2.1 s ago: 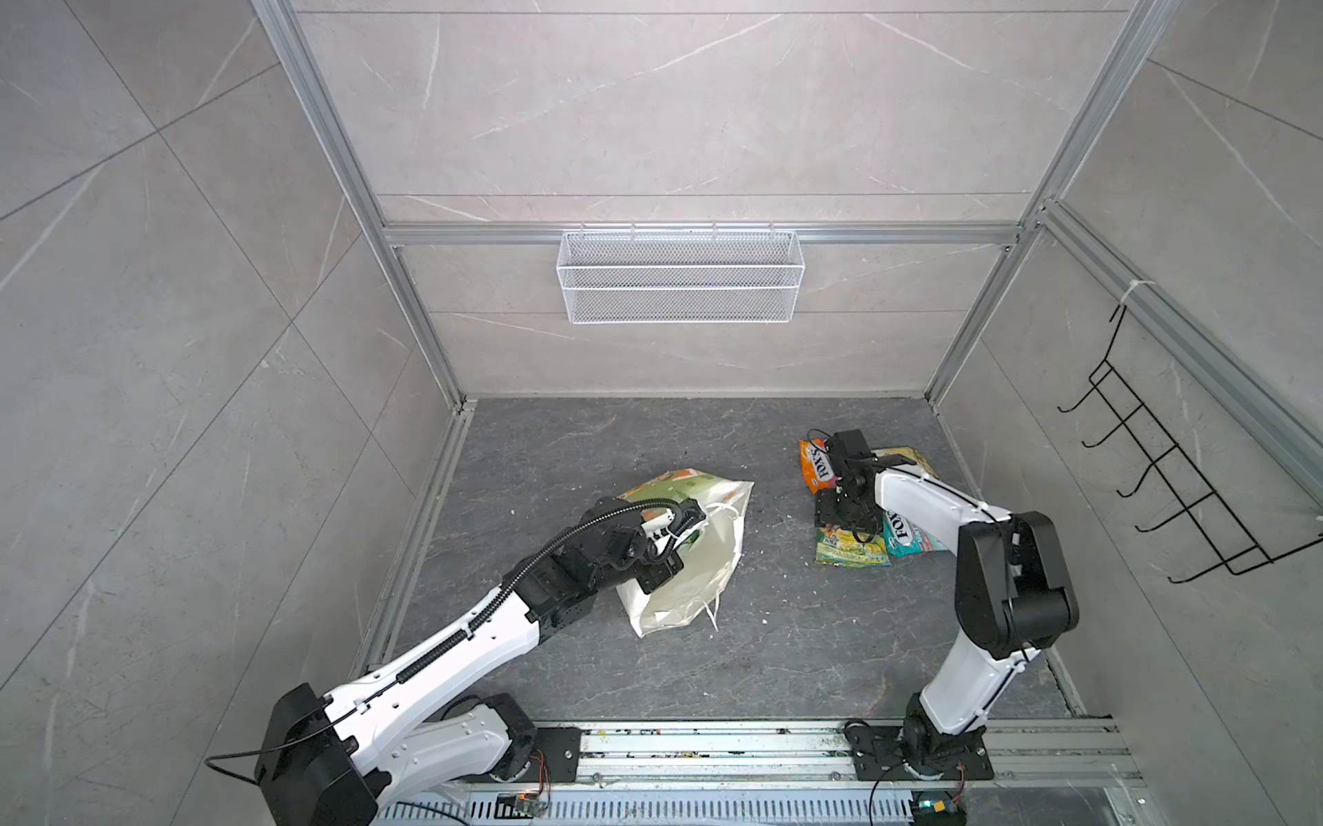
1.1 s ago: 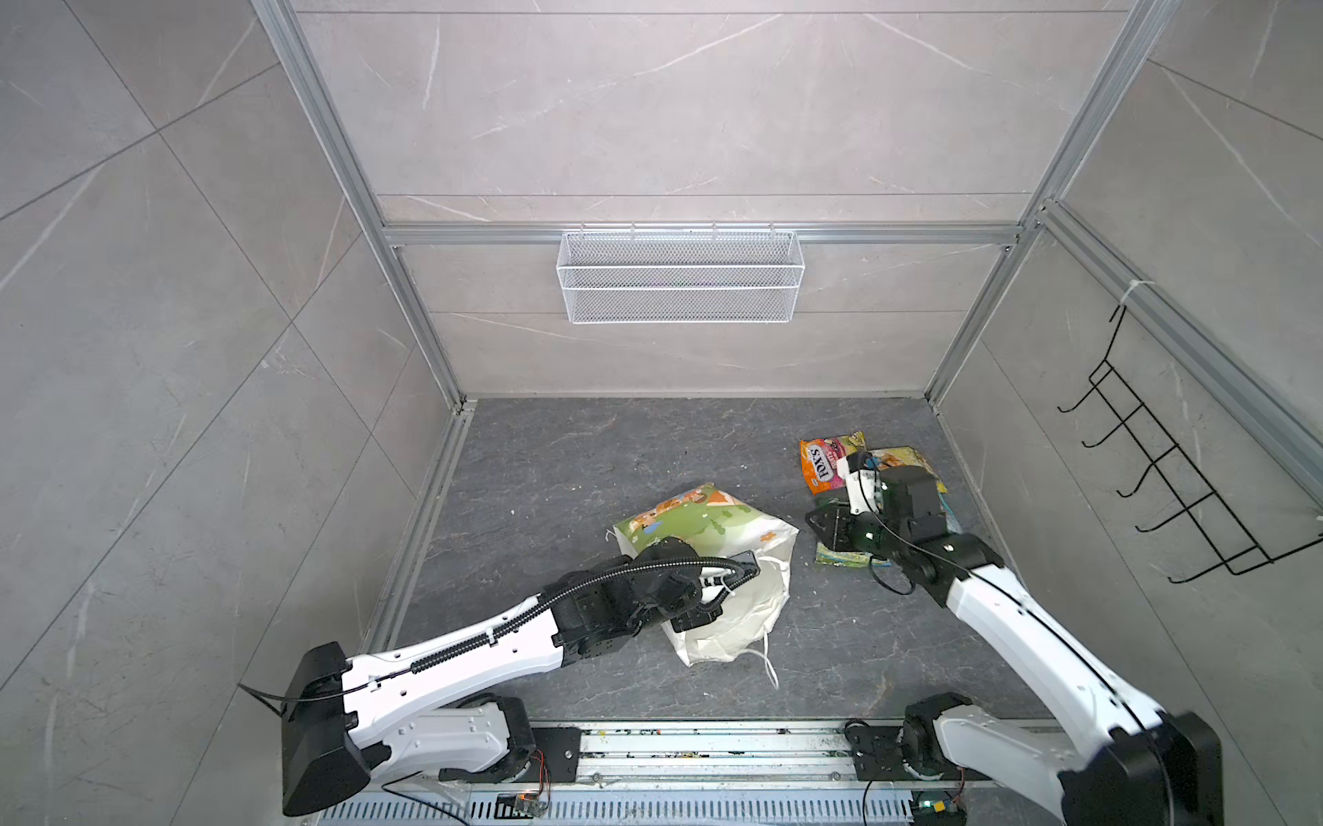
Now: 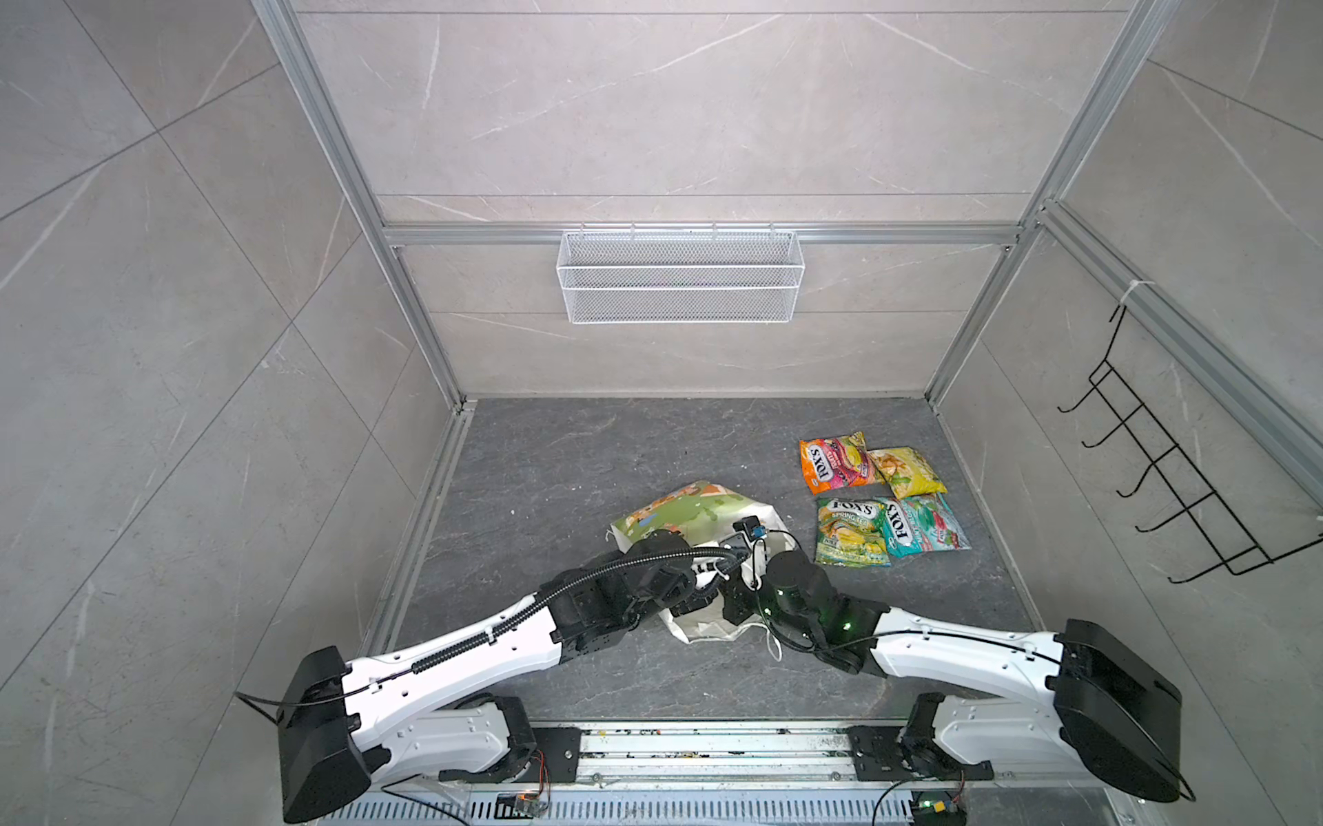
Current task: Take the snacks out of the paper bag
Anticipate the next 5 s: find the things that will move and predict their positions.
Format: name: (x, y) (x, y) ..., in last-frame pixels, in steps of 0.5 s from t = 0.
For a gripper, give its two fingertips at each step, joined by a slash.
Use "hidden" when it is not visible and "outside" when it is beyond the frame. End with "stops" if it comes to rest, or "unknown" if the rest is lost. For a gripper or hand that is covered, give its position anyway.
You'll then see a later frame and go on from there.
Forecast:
printed paper bag: (705, 553) (707, 551) (705, 546) (701, 541) (678, 520) (681, 514) (699, 514) (705, 515) (714, 516) (707, 512) (701, 510)
robot's left gripper: (713, 552)/(714, 554) (714, 549)/(715, 550) (706, 529)/(707, 531) (704, 519)/(705, 521) (672, 481)/(673, 482) (722, 544)/(723, 546) (723, 533)/(724, 535) (729, 543)/(730, 544) (728, 532)/(729, 533) (726, 521)/(727, 522) (721, 500)/(722, 501)
robot's right gripper: (708, 569)/(708, 569) (723, 554)/(725, 553) (729, 565)/(732, 563) (721, 574)/(724, 573) (698, 501)/(699, 501) (718, 538)/(725, 538) (715, 529)/(730, 532) (722, 531)/(736, 534) (722, 523)/(737, 526) (692, 502)/(716, 509) (679, 504)/(700, 509)

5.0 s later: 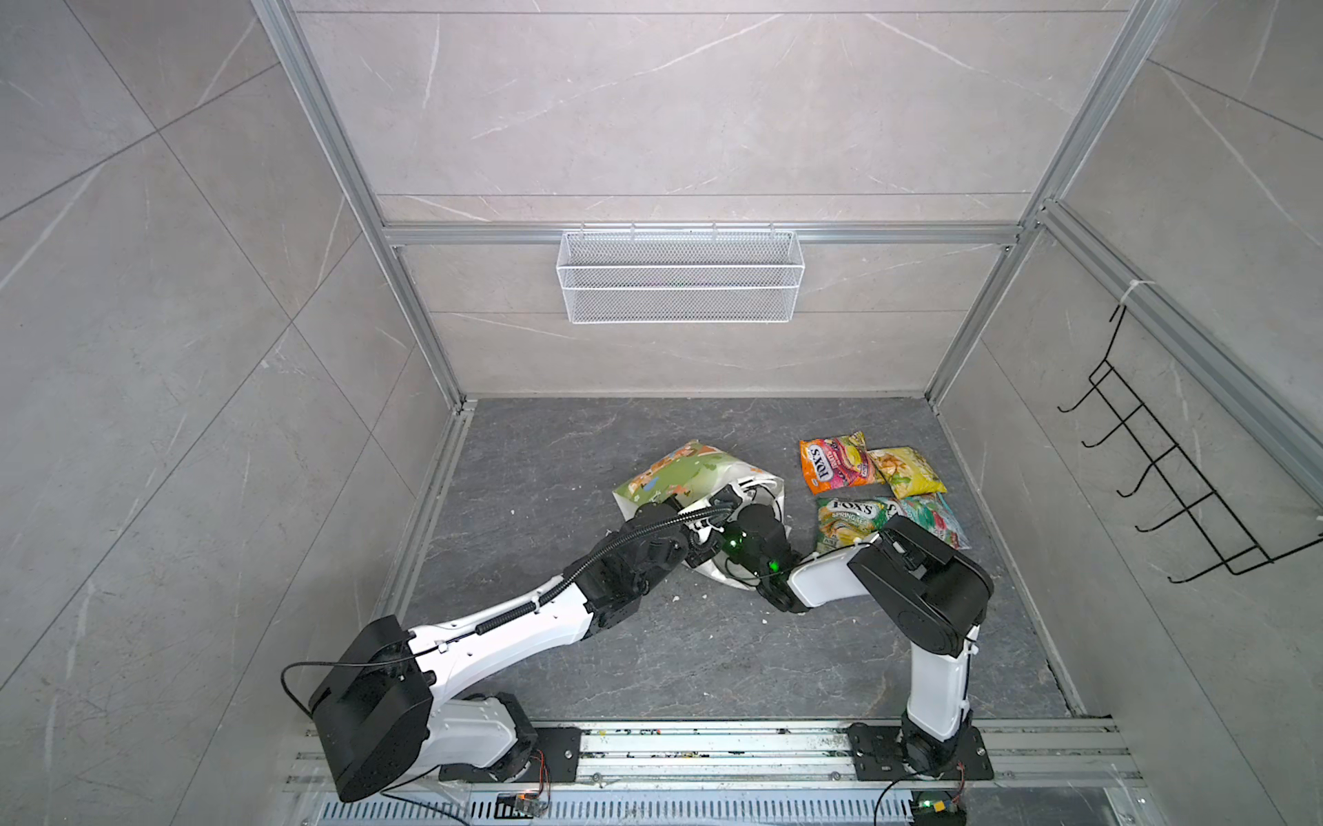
printed paper bag: (701, 510) (706, 511) (696, 501) (703, 504) (707, 506) (697, 508) (691, 504) (677, 496) (677, 500) (667, 509) (670, 514)
green and yellow snack packet: hidden hidden hidden hidden hidden (721, 531) (738, 513) (761, 485) (782, 438) (764, 440) (761, 444)
robot's left gripper: (721, 500)/(722, 501) (724, 497)/(725, 498) (712, 495)/(713, 497) (715, 500)/(716, 502) (708, 506)/(709, 508) (703, 504)/(704, 506) (688, 484)/(689, 485) (674, 480)/(675, 481) stops
robot's right gripper: (679, 504)/(700, 509) (664, 486)/(692, 500) (668, 479)/(676, 487) (692, 502)/(696, 504) (708, 517)/(711, 518) (720, 532)/(724, 532) (739, 530)/(743, 529) (766, 504)/(769, 502) (782, 447)/(786, 446) (763, 439)/(767, 437) (765, 449)/(771, 443)

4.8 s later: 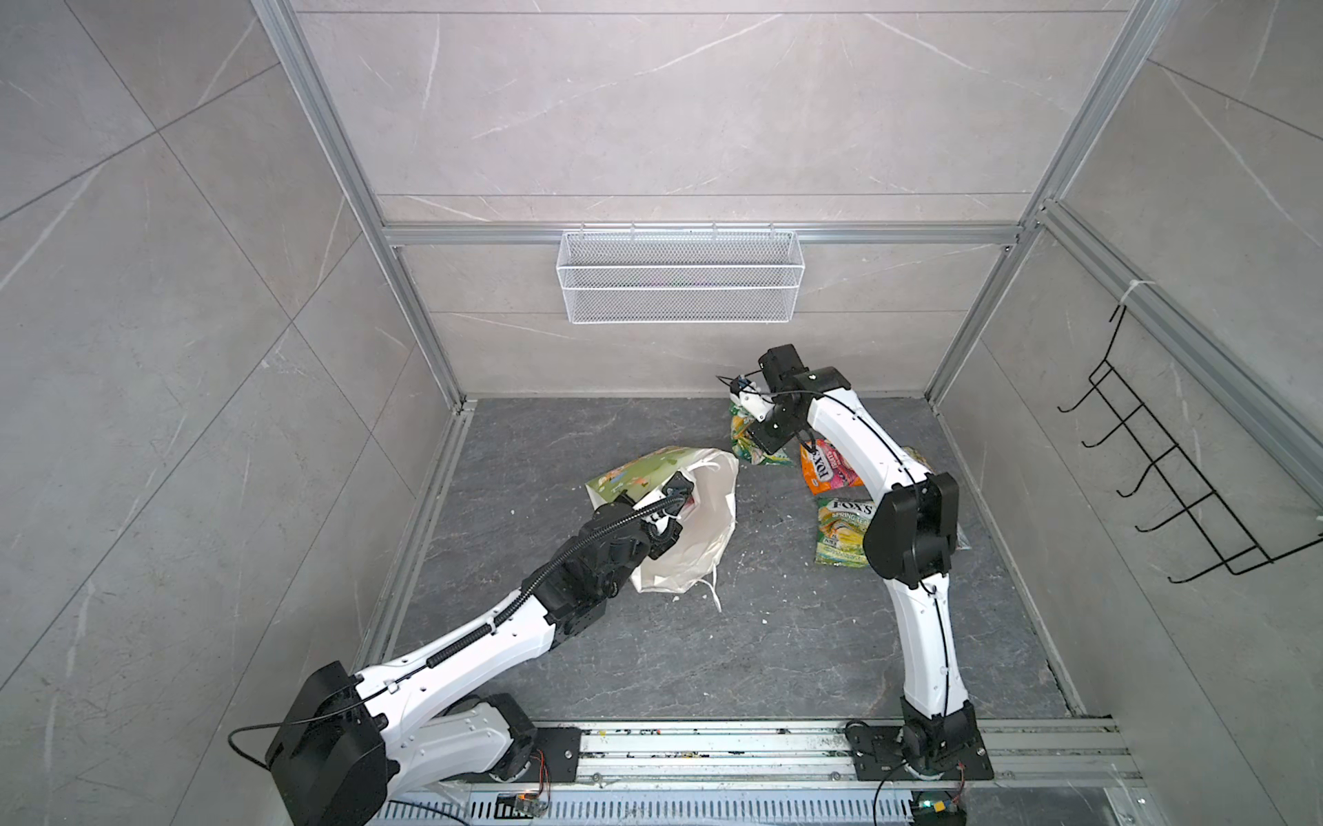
green and yellow snack packet: (759, 434) (765, 460) (766, 465) (767, 472) stops
robot's right gripper: (761, 442)/(765, 438) (767, 453)/(783, 436) (758, 439)/(763, 438) (757, 482)/(763, 482) (763, 446)/(770, 448) (755, 464)/(763, 467) (756, 463)/(769, 468) (767, 445)/(778, 450) (760, 485)/(760, 485) stops

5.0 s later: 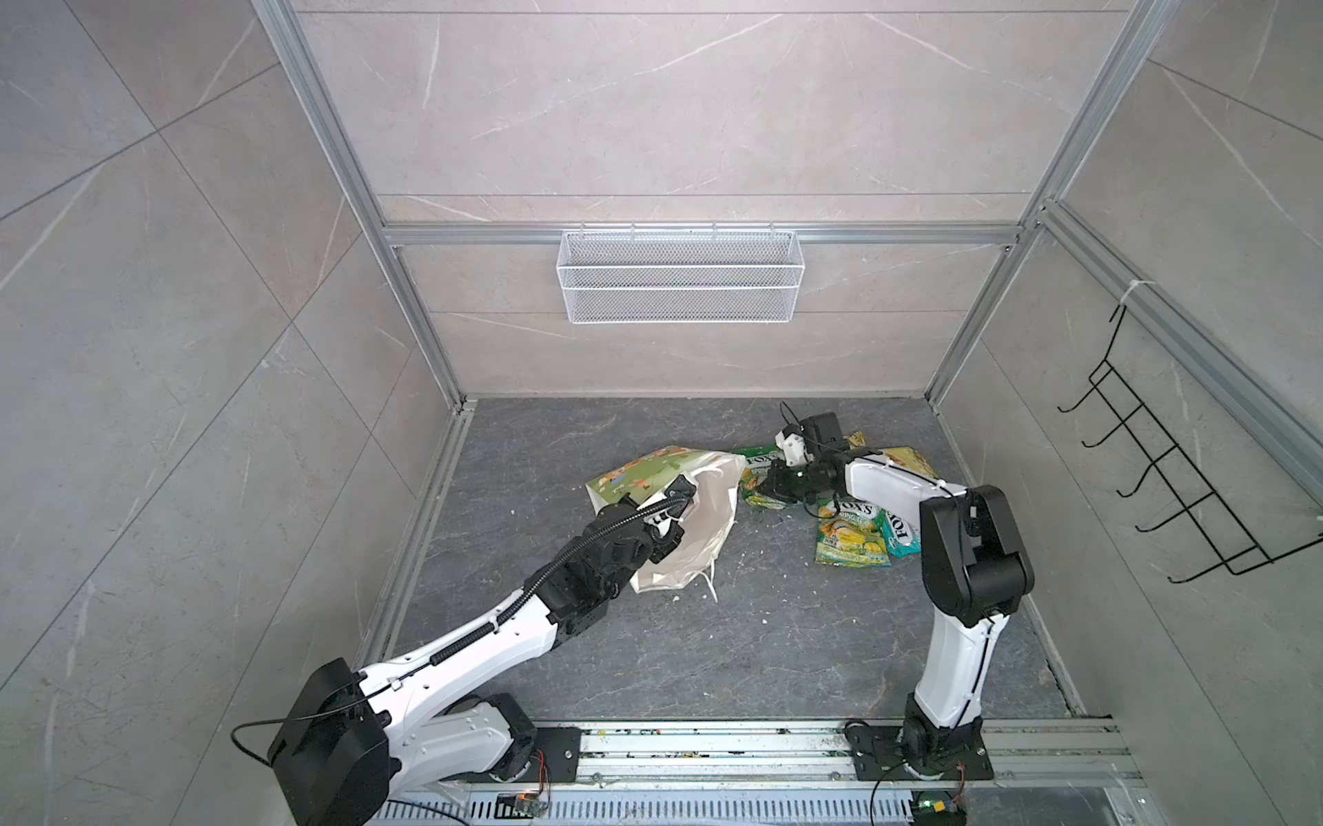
robot's right gripper: (759, 491)/(760, 491) (767, 502)/(768, 502) (774, 522)/(774, 522) (759, 475)/(760, 475) (760, 508)/(761, 508) (754, 517)/(761, 517) (749, 468)/(787, 467) (747, 490)/(787, 477) (743, 474)/(777, 468) (750, 462)/(786, 460) (751, 459)/(790, 454)

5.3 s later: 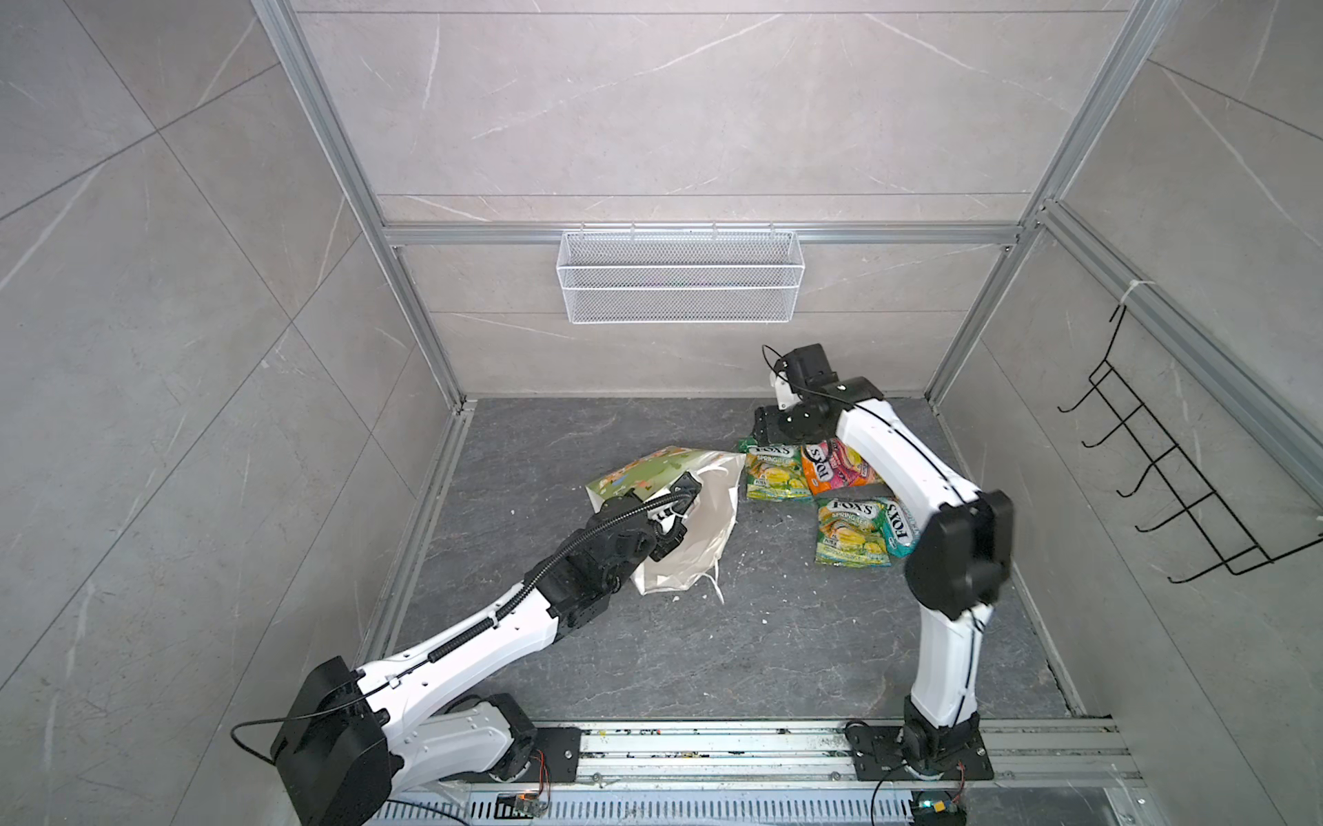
robot's right gripper: (754, 435)/(787, 433) (742, 527)/(743, 527) (670, 554)/(670, 553) (672, 549)/(673, 548) (670, 519)/(682, 514) (649, 520)/(681, 511) (649, 503)/(673, 503) (662, 507)/(663, 507) (668, 505)/(669, 505) (675, 507)/(682, 508) (666, 515)/(684, 521)

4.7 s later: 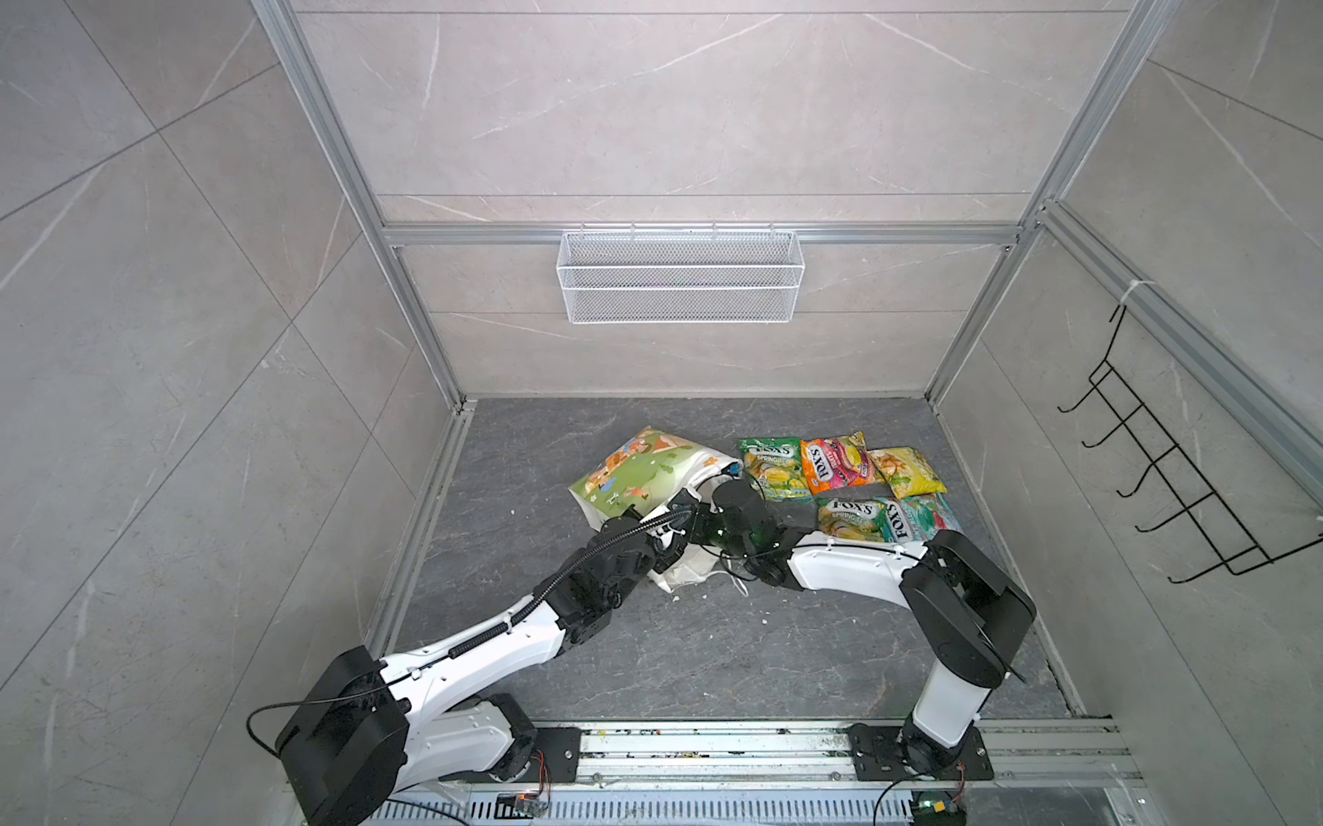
robot's right gripper: (675, 511)/(689, 513) (661, 519)/(678, 526) (652, 513)/(668, 522) (646, 503)/(646, 504) (677, 520)/(678, 520) (696, 534)/(696, 534) (666, 529)/(668, 529) (663, 524)/(675, 530) (650, 514)/(659, 521) (662, 520)/(662, 520) (690, 529)/(690, 529)

